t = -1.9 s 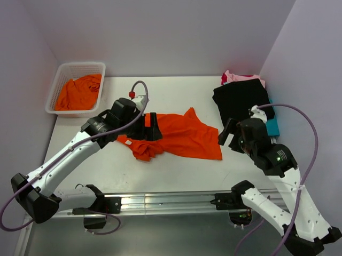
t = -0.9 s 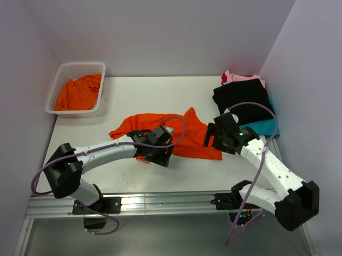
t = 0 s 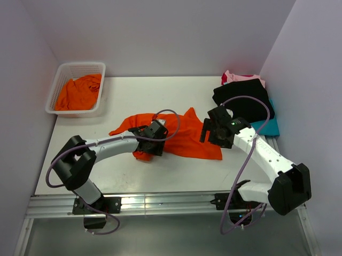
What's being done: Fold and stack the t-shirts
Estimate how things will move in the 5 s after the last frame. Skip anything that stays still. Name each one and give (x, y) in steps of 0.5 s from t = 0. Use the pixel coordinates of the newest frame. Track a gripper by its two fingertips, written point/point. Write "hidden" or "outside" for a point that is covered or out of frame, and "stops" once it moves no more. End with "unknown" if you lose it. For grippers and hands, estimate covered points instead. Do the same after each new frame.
orange t-shirt with white tag: (170, 135) (170, 135) (170, 135) (171, 135) (172, 132) (177, 124) (179, 119) (181, 150) (171, 93) (142, 67) (159, 109)
robot's left gripper: (150, 150)/(160, 153) (150, 148)/(153, 149) (150, 146)/(150, 146) (151, 140)/(151, 140) (149, 140)/(149, 140) (153, 113)/(153, 113) (131, 102)/(131, 102) (133, 93)/(133, 93) (120, 39)/(120, 39) (101, 60)/(101, 60) (119, 147)/(119, 147)
robot's right gripper: (203, 141)/(221, 145) (204, 141)/(221, 145) (203, 142)/(220, 146) (203, 150)/(218, 155) (212, 157)/(217, 160) (212, 127)/(212, 127) (251, 103)/(251, 103) (247, 92)/(247, 92) (224, 51)/(224, 51) (227, 80)/(227, 80) (209, 154)/(214, 156)

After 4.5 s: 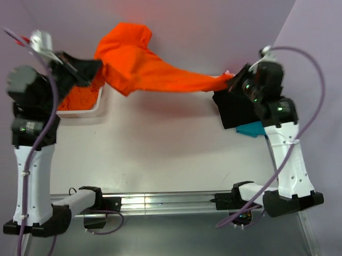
orange t-shirt with white tag: (142, 67) (159, 109) (167, 129) (167, 129) (166, 128) (164, 127) (164, 127) (164, 127) (163, 127) (160, 126) (157, 125)
robot's left gripper: (101, 60)/(101, 60) (119, 147)/(119, 147) (112, 151)/(124, 141) (136, 120)/(136, 120) (127, 116)/(127, 116) (120, 114)/(120, 114) (118, 101)/(123, 98) (135, 101)/(138, 99) (134, 106)/(134, 106) (125, 105)/(125, 104) (124, 105)/(124, 105)
robot's right gripper: (227, 81)/(227, 81) (209, 154)/(214, 156) (205, 136)/(221, 143) (205, 137)/(205, 137) (207, 158)/(207, 158) (218, 171)/(218, 171) (210, 126)/(214, 128) (209, 134)/(212, 135) (210, 135)/(212, 136) (205, 147)/(206, 147) (196, 150)/(200, 151)

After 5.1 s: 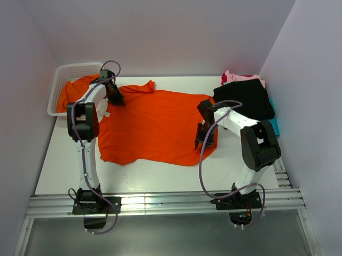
robot's left gripper: (124, 105)/(124, 105) (124, 105)/(124, 105) (124, 105)/(124, 105) (124, 105)/(124, 105) (124, 105)/(124, 105) (127, 86)/(135, 80) (134, 84)/(141, 76) (142, 87)/(148, 79) (151, 90)/(157, 82) (153, 91)/(156, 88) (152, 92)/(152, 92)
robot's right gripper: (196, 149)/(200, 150) (198, 150)/(203, 152) (201, 152)/(201, 152) (211, 157)/(211, 157) (212, 165)/(230, 170) (195, 129)/(211, 132) (187, 128)/(202, 131) (188, 133)/(204, 136) (191, 134)/(206, 137) (194, 132)/(209, 136) (195, 132)/(210, 136)

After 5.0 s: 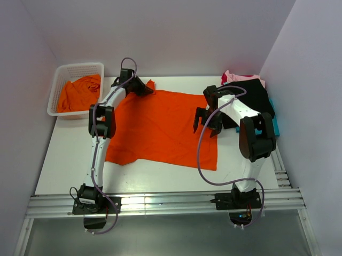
orange t-shirt with white tag: (158, 126) (157, 125) (157, 125) (157, 125) (157, 125) (157, 125) (157, 125) (157, 125) (155, 131) (154, 134) (154, 134)
robot's left gripper: (152, 92)/(152, 92) (133, 77)/(133, 77) (121, 70)/(125, 58) (113, 72)/(122, 61) (104, 153)/(117, 142) (109, 174)/(119, 164) (115, 166)/(124, 158) (121, 162)/(121, 162) (122, 169)/(123, 168) (115, 180)/(129, 164) (112, 181)/(126, 167)
robot's right gripper: (195, 132)/(210, 136) (195, 133)/(210, 137) (196, 135)/(211, 139) (189, 117)/(204, 121) (190, 138)/(205, 142) (192, 142)/(207, 145) (193, 143)/(209, 146) (195, 144)/(211, 146) (196, 149)/(212, 151) (198, 154)/(213, 156) (207, 150)/(223, 156)

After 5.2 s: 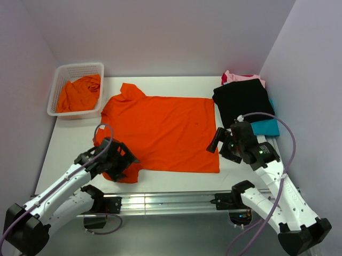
orange t-shirt with white tag: (154, 134) (154, 134) (154, 134) (154, 134) (154, 134) (154, 135) (154, 136) (154, 136) (155, 134) (155, 126) (156, 123)
robot's left gripper: (126, 175)/(138, 161) (130, 148)/(142, 138) (112, 187)/(122, 177) (111, 188)/(119, 179) (117, 182)/(125, 173) (124, 180)/(124, 180) (123, 177)/(123, 177) (121, 178)/(121, 178) (120, 165)/(121, 165) (119, 138)/(119, 138) (115, 125)/(130, 116)
robot's right gripper: (208, 148)/(224, 155) (211, 142)/(228, 149) (211, 146)/(228, 153) (211, 147)/(227, 154) (210, 148)/(227, 154) (207, 154)/(224, 160) (207, 164)/(223, 171) (215, 170)/(216, 171) (219, 165)/(219, 165) (216, 138)/(216, 138) (208, 125)/(223, 131)

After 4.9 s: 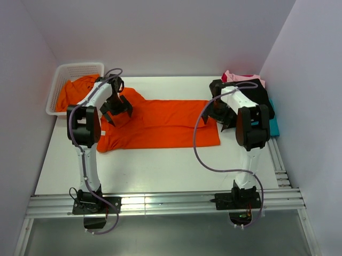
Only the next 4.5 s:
orange t-shirt with white tag: (156, 123) (156, 123) (156, 123) (155, 123) (155, 123) (155, 123) (155, 123) (155, 123) (159, 125) (162, 126)
robot's left gripper: (115, 126)/(130, 118) (104, 128)/(120, 118) (101, 150)/(116, 142) (101, 141)/(111, 137) (104, 145)/(110, 143) (103, 144)/(109, 142) (104, 145)/(109, 143) (104, 144)/(104, 144) (103, 148)/(114, 143) (111, 156)/(117, 152)
robot's right gripper: (207, 124)/(222, 131) (215, 133)/(231, 141) (211, 142)/(228, 149) (212, 140)/(225, 145) (220, 148)/(220, 148) (215, 138)/(226, 143) (213, 142)/(222, 146) (218, 141)/(218, 141) (224, 147)/(224, 147) (224, 147)/(224, 147)

